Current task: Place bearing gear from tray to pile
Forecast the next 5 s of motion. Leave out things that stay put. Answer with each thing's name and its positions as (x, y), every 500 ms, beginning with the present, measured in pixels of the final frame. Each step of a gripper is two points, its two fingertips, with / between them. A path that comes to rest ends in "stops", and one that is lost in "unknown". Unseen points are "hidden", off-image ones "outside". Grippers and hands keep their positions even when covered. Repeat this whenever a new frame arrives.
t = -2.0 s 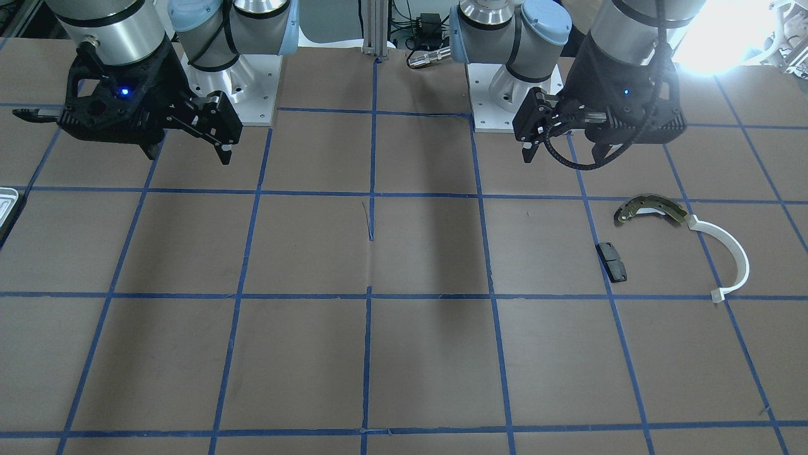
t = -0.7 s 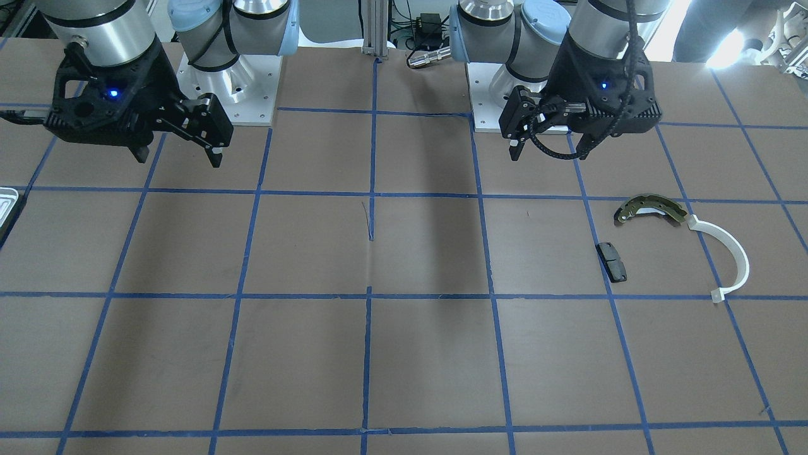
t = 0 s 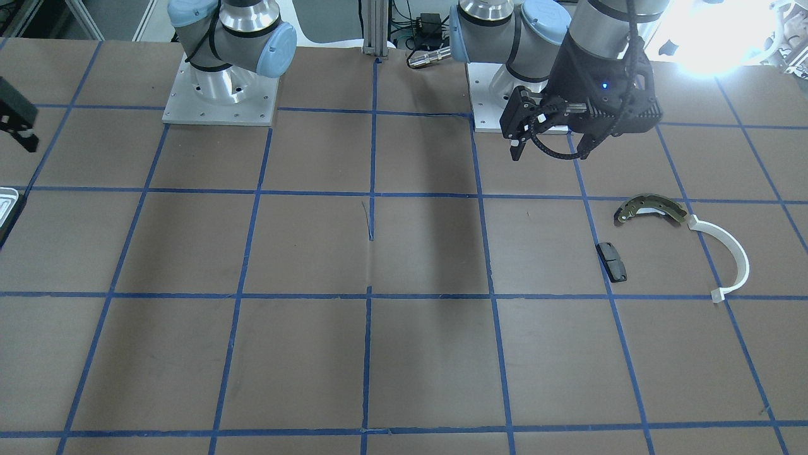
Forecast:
robot's right gripper: (33, 148)/outside outside outside outside outside outside outside outside outside outside outside

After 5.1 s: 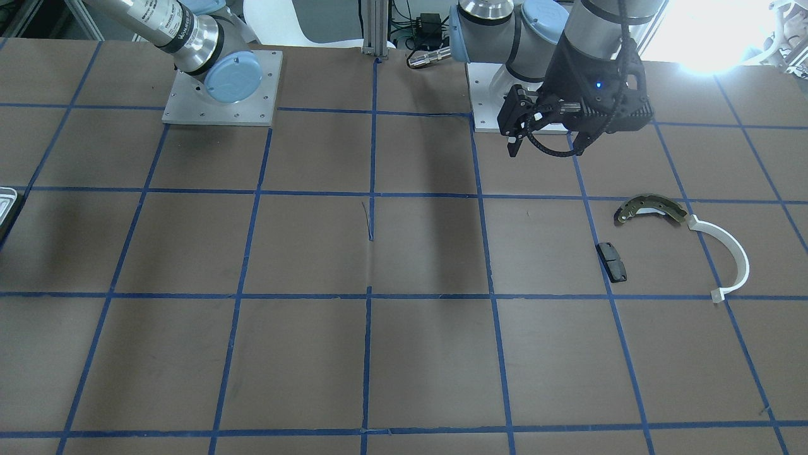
small black bearing gear: hidden hidden hidden (136, 239) (252, 267) (359, 295) (364, 312) (362, 318) (359, 323) stops
robot's left gripper: (573, 153)/(513, 154) (573, 153)/(514, 154) (575, 152)/(516, 154) (579, 153)/(519, 154) (580, 153)/(520, 154) (578, 153)/(519, 154) (577, 153)/(518, 154) (575, 157)/(516, 158) (535, 192)/(476, 197) (464, 248)/(410, 260) (408, 290)/(359, 307)
robot's right gripper: outside outside outside (138, 235)/(134, 228) (279, 255)/(276, 249) (352, 285)/(349, 279) (367, 294)/(356, 278) (331, 306)/(299, 274) (162, 290)/(118, 264) outside outside

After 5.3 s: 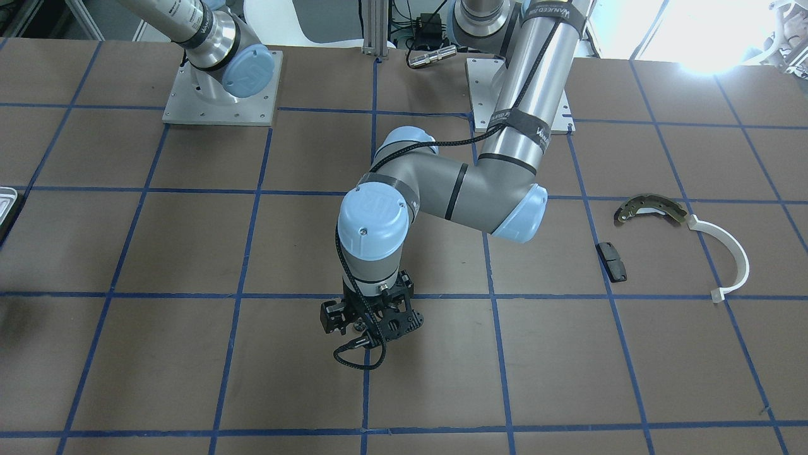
small black bearing gear: (359, 326) hidden hidden hidden hidden hidden hidden hidden hidden hidden (648, 274)
small black bearing gear: hidden hidden hidden hidden hidden hidden hidden (95, 227) (199, 244) (303, 260) (361, 277)
robot's left gripper: (390, 309)/(344, 329) (379, 319)/(335, 337) (371, 323)/(334, 337) (359, 328)/(348, 332) (408, 327)/(396, 329) (535, 294)/(521, 293) (628, 275)/(615, 274) (668, 279)/(656, 277) (655, 273)/(645, 271) (673, 273)/(638, 268) (634, 270)/(586, 266)
robot's right gripper: outside outside outside outside outside outside outside (96, 215)/(88, 208) (217, 223)/(211, 214) (324, 249)/(320, 239) (367, 271)/(364, 262)

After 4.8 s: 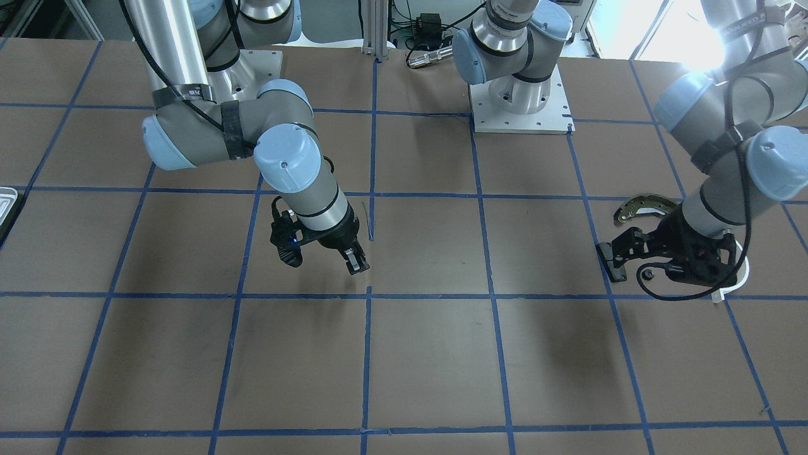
small black bearing gear: (361, 269) (360, 287) hidden hidden hidden hidden hidden hidden hidden hidden hidden
robot's left gripper: (664, 271)/(617, 265) (585, 268)/(537, 268) (500, 261)/(454, 266) (419, 249)/(374, 257) (384, 251)/(342, 262) (381, 255)/(343, 266) (365, 267)/(354, 269) (407, 270)/(400, 272) (526, 266)/(519, 266) (637, 262)/(631, 261) (676, 272)/(669, 271)
robot's right gripper: (360, 264)/(356, 255) (359, 282)/(350, 262) (345, 296)/(315, 265) (269, 265)/(217, 244) (255, 204)/(187, 200) (260, 201)/(195, 200) (257, 191)/(193, 192) (252, 195)/(185, 195) stops

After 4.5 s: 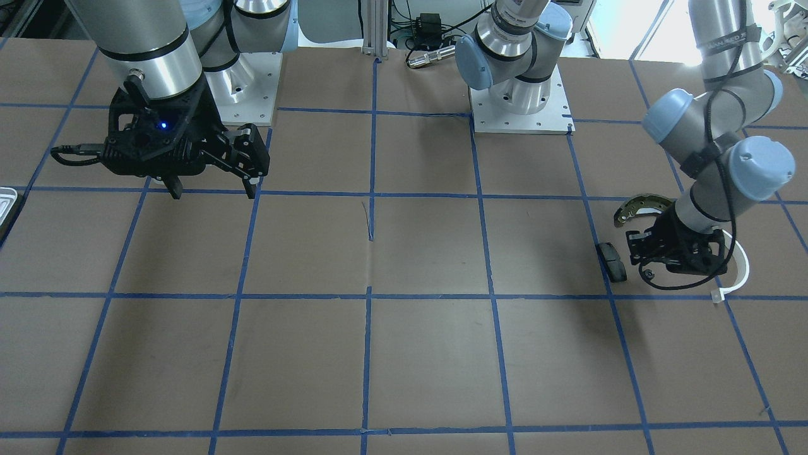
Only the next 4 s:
robot's left gripper: (639, 262)/(632, 262) (676, 272)/(669, 271) (675, 281)/(667, 281) (689, 278)/(655, 274) (669, 261)/(631, 257) (628, 214)/(580, 214) (565, 155)/(506, 156) (559, 139)/(499, 136) (564, 140)/(502, 135)

